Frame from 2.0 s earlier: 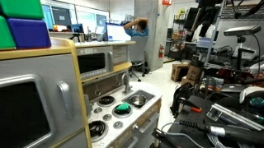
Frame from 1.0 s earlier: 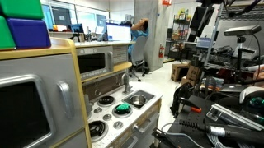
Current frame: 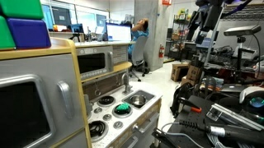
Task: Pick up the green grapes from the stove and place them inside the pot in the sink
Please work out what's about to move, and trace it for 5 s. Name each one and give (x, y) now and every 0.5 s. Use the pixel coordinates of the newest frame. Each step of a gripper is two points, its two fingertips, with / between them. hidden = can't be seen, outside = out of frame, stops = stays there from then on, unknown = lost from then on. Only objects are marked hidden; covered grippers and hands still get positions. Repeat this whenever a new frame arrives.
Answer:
gripper: (188, 40)/(196, 43) (179, 41)/(183, 46) (168, 55)/(165, 61) (157, 64)/(152, 70) (151, 71)/(147, 78) (148, 73)/(146, 80) (143, 75)/(147, 81) (140, 75)/(144, 81) (132, 86)/(133, 93) (126, 95)/(126, 102) (123, 98)/(123, 105)

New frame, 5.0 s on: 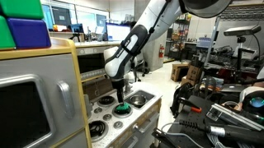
green toy grapes: (123, 107) (123, 107) (123, 107) (126, 105) (132, 102) (135, 98) (138, 94) (141, 90) (142, 91) (141, 93) (139, 97)
gripper: (123, 98)/(123, 105) (125, 101)/(125, 109) (124, 103)/(124, 108) (124, 104)/(124, 108) (130, 103)/(130, 107) (148, 91)/(147, 94) (150, 89)/(148, 92) (142, 88)/(140, 91) (143, 89)/(141, 92) (141, 90)/(138, 93) (141, 90)/(136, 95)

